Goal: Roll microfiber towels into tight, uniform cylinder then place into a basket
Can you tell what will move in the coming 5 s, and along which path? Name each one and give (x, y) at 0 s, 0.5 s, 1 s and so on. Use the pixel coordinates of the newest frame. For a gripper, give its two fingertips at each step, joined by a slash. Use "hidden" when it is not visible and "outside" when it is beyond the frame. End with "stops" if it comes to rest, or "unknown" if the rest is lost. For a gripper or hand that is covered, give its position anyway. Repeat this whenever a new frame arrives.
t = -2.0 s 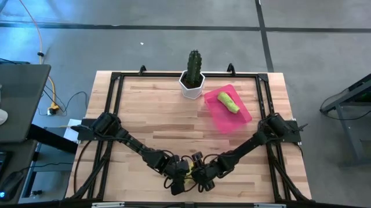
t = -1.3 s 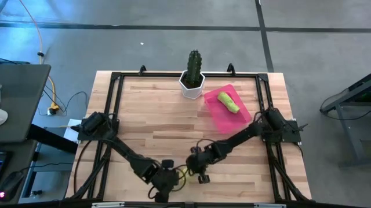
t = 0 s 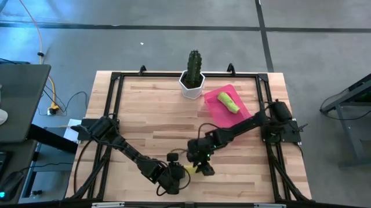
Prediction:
yellow microfiber towel: (187, 173) (187, 173) (187, 173) (193, 161) (203, 141) (216, 114) (221, 105) (220, 108) (220, 111) stops
robot's left gripper: (182, 171)/(182, 176) (182, 171)/(182, 176) (181, 171)/(182, 177) (180, 172)/(180, 177) (175, 169)/(175, 174) (174, 166)/(175, 171) (172, 163)/(173, 168) (171, 161)/(171, 166) (172, 157)/(173, 163) (172, 156)/(172, 161) (167, 139)/(167, 145)
robot's right gripper: (197, 174)/(195, 169) (193, 175)/(191, 170) (191, 171)/(189, 163) (193, 167)/(192, 166) (202, 150)/(202, 150) (226, 108)/(226, 107) (225, 102)/(226, 102) (224, 110)/(225, 110) (221, 111)/(224, 109) stops

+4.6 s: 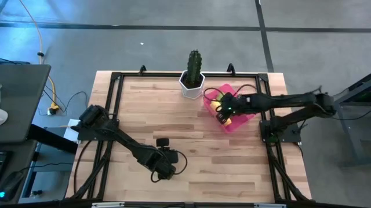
robot's left gripper: (171, 155)/(171, 160) (162, 135)/(163, 141) (141, 118)/(142, 124) (131, 107)/(133, 113) (130, 106)/(132, 112) (130, 105)/(132, 110) (138, 119)/(140, 123) (146, 131)/(146, 135) (148, 133)/(148, 138) (150, 119)/(151, 124) (147, 113)/(149, 118)
robot's right gripper: (219, 112)/(224, 107) (222, 115)/(226, 109) (219, 125)/(221, 119) (222, 126)/(223, 120) (223, 125)/(225, 119) (224, 125)/(227, 119) (224, 132)/(225, 125) (225, 138)/(225, 131) (226, 137)/(226, 130) (230, 132)/(230, 125) (236, 127)/(235, 120)

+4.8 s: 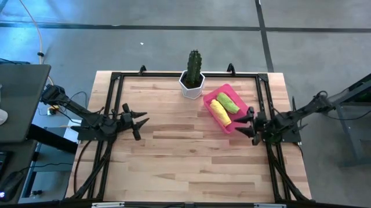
robot's left gripper: (148, 114)/(150, 118) (147, 114)/(149, 118) (147, 113)/(149, 117) (142, 99)/(145, 103) (134, 88)/(138, 90) (124, 81)/(129, 82) stops
robot's right gripper: (235, 128)/(233, 121) (238, 125)/(236, 118) (234, 121)/(234, 114) (234, 108)/(236, 102) (242, 90)/(246, 87) (254, 80)/(260, 79) stops

